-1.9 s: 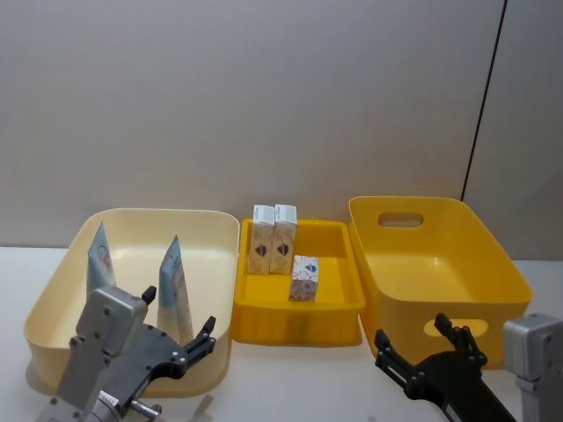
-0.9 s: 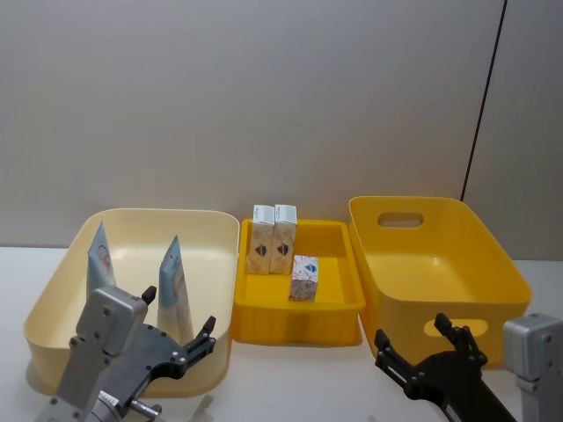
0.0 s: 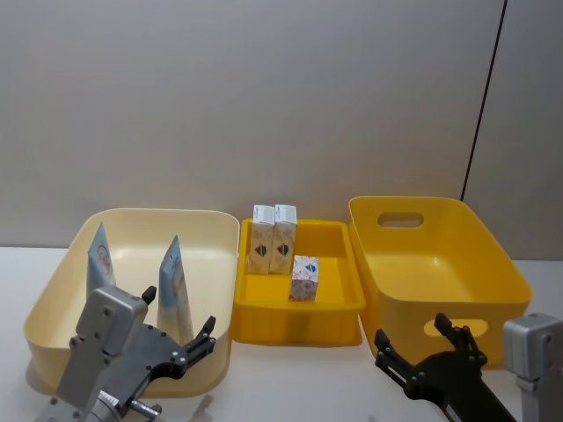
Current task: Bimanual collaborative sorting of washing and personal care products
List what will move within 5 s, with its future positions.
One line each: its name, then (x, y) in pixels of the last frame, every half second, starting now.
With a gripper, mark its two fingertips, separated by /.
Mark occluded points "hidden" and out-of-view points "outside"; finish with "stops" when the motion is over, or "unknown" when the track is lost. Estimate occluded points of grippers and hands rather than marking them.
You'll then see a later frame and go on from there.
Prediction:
small floral-print carton: (304, 291) (304, 291) (304, 291) (304, 291) (304, 291) (304, 291) (304, 291) (304, 291) (296, 290) (292, 289) (290, 276)
robot's right gripper: (379, 332)/(437, 315) (372, 315)/(431, 301) (352, 299)/(411, 288) (319, 282)/(377, 267) (305, 272)/(360, 258) (290, 268)/(343, 257) (281, 273)/(333, 263) (270, 276)/(322, 267) (273, 274)/(311, 267) (280, 272)/(303, 268) (279, 264)/(303, 260)

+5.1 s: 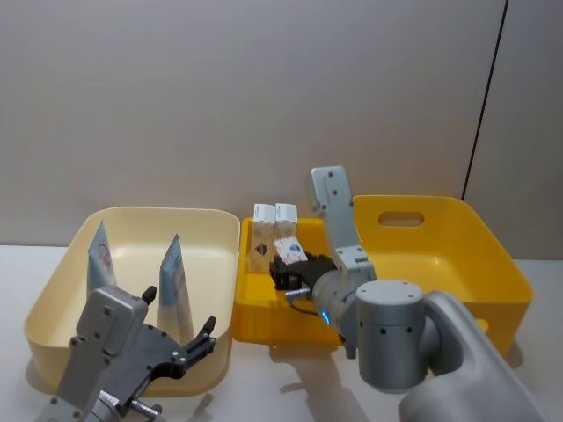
small floral-print carton: (289, 273) (291, 224) (340, 157) (414, 162) (444, 209) (449, 268) (454, 327) stops
robot's left gripper: (153, 288)/(210, 318) (153, 288)/(210, 318) (153, 288)/(210, 318) (153, 288)/(210, 318) (153, 288)/(210, 318) (153, 288)/(210, 318) (153, 288)/(210, 318) (153, 288)/(210, 318) (152, 287)/(209, 317) (139, 285)/(196, 313) (145, 280)/(201, 306)
robot's right gripper: (278, 259)/(302, 254) (279, 204)/(304, 199) (328, 139)/(355, 135) (413, 142)/(442, 138) (426, 193)/(452, 190) (401, 237)/(440, 232) (389, 249)/(442, 242) (389, 228)/(444, 221) (393, 191)/(451, 183) (396, 170)/(457, 161) (397, 162)/(460, 153)

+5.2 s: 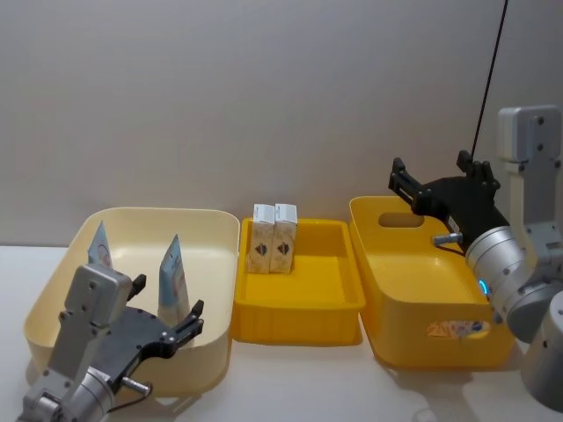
blue and white cleanser tube: (175, 295) (175, 295) (178, 295) (184, 295) (189, 295) (188, 291) (189, 264) (198, 196) (214, 123) (227, 103) (231, 118)
robot's left gripper: (143, 276)/(198, 302) (149, 261)/(203, 287) (167, 252)/(215, 276) (183, 254)/(208, 267) (192, 259)/(200, 264) (192, 258)/(200, 263) (191, 227)/(199, 232) (200, 151)/(210, 157) (220, 62)/(230, 69) (228, 48)/(239, 55) (234, 70)/(245, 76)
robot's right gripper: (397, 161)/(461, 152) (398, 160)/(461, 151) (398, 160)/(461, 151) (398, 159)/(461, 151) (398, 160)/(461, 151) (398, 160)/(461, 151) (398, 160)/(461, 151) (393, 159)/(456, 147) (358, 168)/(417, 145) (318, 200)/(369, 165) (303, 212)/(350, 171)

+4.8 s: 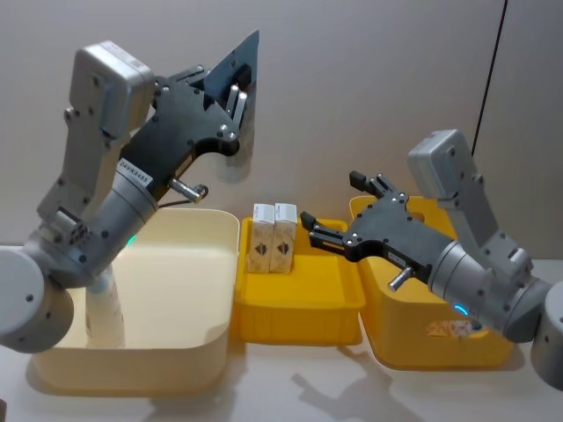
blue and white cleanser tube: (231, 109) (231, 132) (227, 145) (224, 152) (227, 163) (229, 169) (227, 172) (219, 175) (214, 175) stops
robot's left gripper: (233, 59)/(244, 66) (231, 83)/(242, 90) (226, 94)/(237, 100) (223, 102)/(234, 108) (226, 113)/(236, 119) (227, 120)/(238, 126) (226, 123)/(237, 129) (217, 126)/(228, 132) (212, 127)/(222, 133) stops
robot's right gripper: (304, 215)/(351, 175) (301, 204)/(350, 165) (281, 228)/(325, 184) (267, 240)/(308, 194) (248, 241)/(288, 195) (232, 241)/(271, 195) (216, 234)/(255, 188) (201, 227)/(240, 182) (193, 225)/(232, 181) (190, 225)/(230, 180) (187, 236)/(224, 189)

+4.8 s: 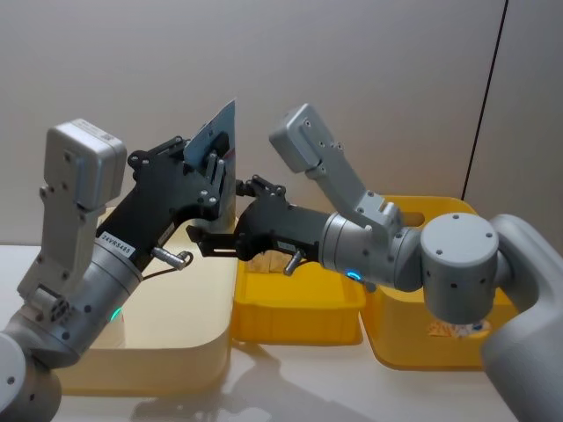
blue and white cleanser tube: (212, 174) (212, 174) (211, 175) (211, 176) (213, 175) (245, 163) (299, 143) (364, 123) (416, 140) (449, 182) (453, 241)
robot's left gripper: (209, 127)/(220, 133) (209, 127)/(220, 133) (209, 127)/(220, 133) (209, 127)/(220, 133) (200, 119)/(234, 136) (185, 111)/(249, 145) stops
robot's right gripper: (189, 230)/(227, 184) (182, 241)/(219, 192) (182, 231)/(208, 197) (182, 229)/(207, 197) (182, 230)/(206, 197) (209, 210)/(235, 181) (271, 180)/(299, 155) (340, 162)/(370, 141) (402, 171)/(434, 155) (431, 206)/(463, 194) (425, 238)/(470, 225)

